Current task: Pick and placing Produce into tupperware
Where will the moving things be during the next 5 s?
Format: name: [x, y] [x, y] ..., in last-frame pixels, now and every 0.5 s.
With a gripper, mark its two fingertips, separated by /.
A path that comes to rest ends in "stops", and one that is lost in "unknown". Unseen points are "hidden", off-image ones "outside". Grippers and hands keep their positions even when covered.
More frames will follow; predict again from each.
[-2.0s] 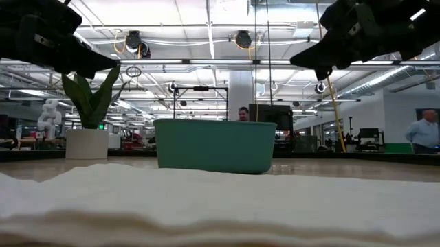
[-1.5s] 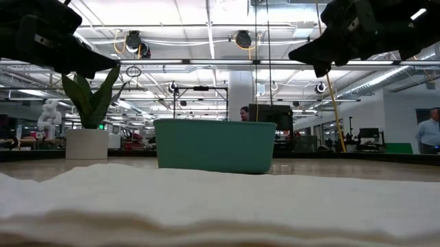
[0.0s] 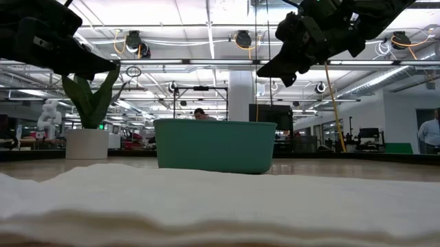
robot's right gripper: [256, 73]/[256, 73] [250, 71]/[250, 71] [250, 73]/[250, 73] [251, 76]/[251, 76] [235, 80]/[235, 80] [228, 85]/[228, 85] [227, 96]/[227, 96] [224, 101]/[224, 101] [221, 97]/[218, 102] [226, 103]/[220, 109] [232, 124]/[222, 127]

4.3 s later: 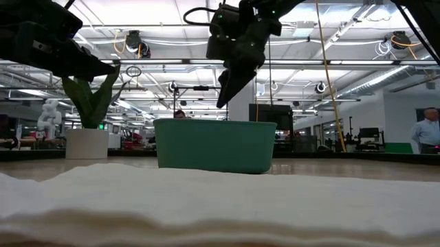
robot's right gripper: [223, 101]/[218, 106] [227, 120]/[220, 124] [233, 125]/[220, 127] [229, 132]/[215, 132] [240, 146]/[224, 146] [240, 151]/[224, 152] [236, 150]/[220, 151] [237, 154]/[221, 155] [236, 163]/[220, 164] [235, 164]/[223, 164] [233, 164]/[226, 164]

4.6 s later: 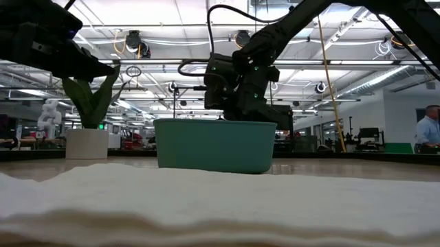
red strawberry: hidden hidden hidden hidden [226, 90] [234, 70] [235, 61] [226, 52] [219, 54] [205, 46] [199, 68]
robot's right gripper: [234, 164]/[224, 164] [233, 163]/[227, 164] [227, 148]/[221, 149] [223, 131]/[216, 132] [219, 90]/[213, 93] [228, 69]/[222, 74] [230, 62]/[223, 68] [219, 52]/[212, 58] [211, 54]/[203, 61] [194, 40]/[188, 48] [180, 59]/[177, 67]

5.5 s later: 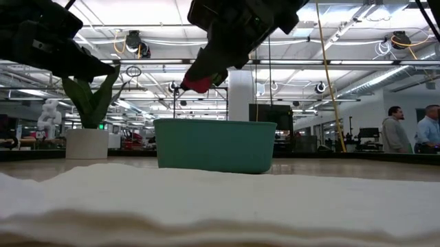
red strawberry: [201, 81] [199, 91] [196, 99] [197, 108] hidden hidden hidden hidden hidden hidden hidden
robot's right gripper: [185, 78]/[182, 86] [182, 89]/[179, 96] [180, 92]/[177, 99] [178, 114]/[175, 119] [181, 125]/[177, 130] [193, 133]/[189, 138] [196, 136]/[192, 140] [203, 141]/[198, 145] [202, 144]/[197, 148] [202, 154]/[197, 157] [203, 161]/[198, 164]

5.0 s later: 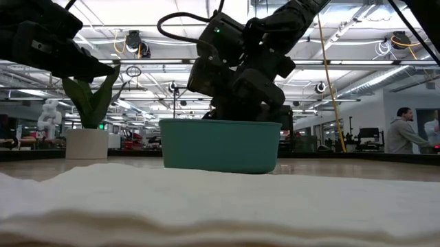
robot's left gripper: [114, 72]/[114, 72] [114, 72]/[114, 72] [114, 72]/[114, 72] [114, 72]/[114, 72] [114, 72]/[114, 72] [114, 72]/[114, 72] [114, 72]/[114, 72] [114, 72]/[114, 72] [118, 65]/[118, 65] [119, 56]/[119, 56] [109, 50]/[109, 50]
robot's right gripper: [203, 161]/[198, 164] [204, 160]/[197, 164] [203, 156]/[196, 161] [202, 131]/[196, 137] [202, 134]/[200, 136] [206, 113]/[206, 113] [229, 34]/[229, 34] outside outside [320, 14]/[320, 14] [326, 27]/[326, 27]

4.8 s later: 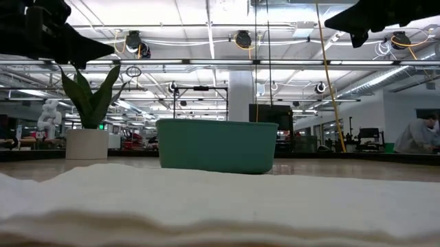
robot's left gripper: [113, 50]/[113, 50] [107, 49]/[107, 49] [106, 48]/[106, 48] [105, 47]/[105, 47] [105, 49]/[105, 49] [105, 51]/[105, 51] [105, 52]/[105, 52] [105, 56]/[104, 56] [103, 56]/[103, 55] [101, 57]/[101, 57] [99, 46]/[99, 46]
robot's right gripper: [324, 23]/[324, 23] [327, 38]/[327, 38] [325, 50]/[325, 50] [333, 43]/[333, 43] [337, 48]/[337, 48] [344, 45]/[344, 45] [344, 51]/[344, 51] [344, 52]/[344, 52] stops

